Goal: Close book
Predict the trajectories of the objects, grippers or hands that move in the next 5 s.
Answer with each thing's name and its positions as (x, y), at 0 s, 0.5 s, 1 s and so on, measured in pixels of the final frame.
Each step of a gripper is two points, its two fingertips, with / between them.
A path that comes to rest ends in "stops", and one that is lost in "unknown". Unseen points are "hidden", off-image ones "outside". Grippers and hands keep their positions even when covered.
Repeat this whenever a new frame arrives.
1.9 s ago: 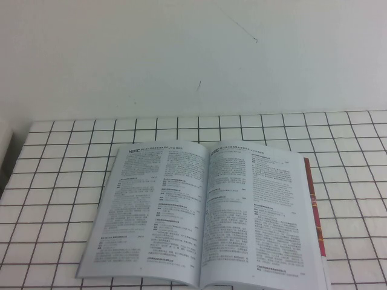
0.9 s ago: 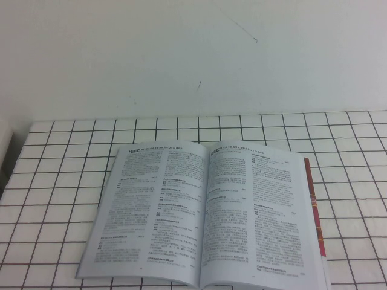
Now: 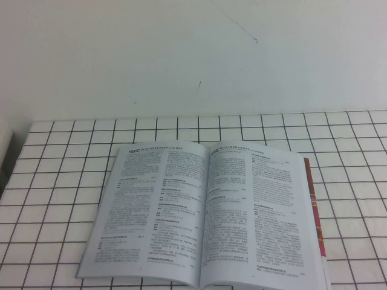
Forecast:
paperback catalogue book: (206, 216) (206, 216) (206, 216) (206, 216) (206, 216) (206, 216) (206, 216) (206, 216) (207, 214) (215, 206) (223, 198)
left gripper: outside outside outside outside outside outside outside (83, 191)/(83, 200) (105, 191)/(104, 198) (129, 180)/(128, 187) (152, 169)/(152, 176)
right gripper: outside outside outside outside outside outside outside (305, 214)/(316, 236) (284, 248)/(289, 262) stops

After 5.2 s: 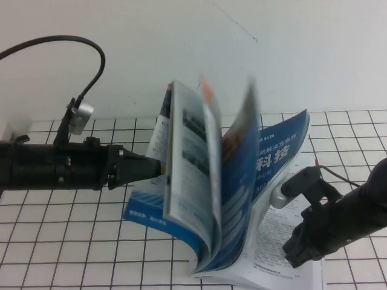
paperback catalogue book: (227, 195) (244, 207) (262, 219) stops
left gripper: (161, 164)/(161, 172) (112, 147)/(111, 165) (63, 130)/(60, 159) (33, 178)/(40, 270) (34, 195)/(42, 289) outside outside outside outside outside outside

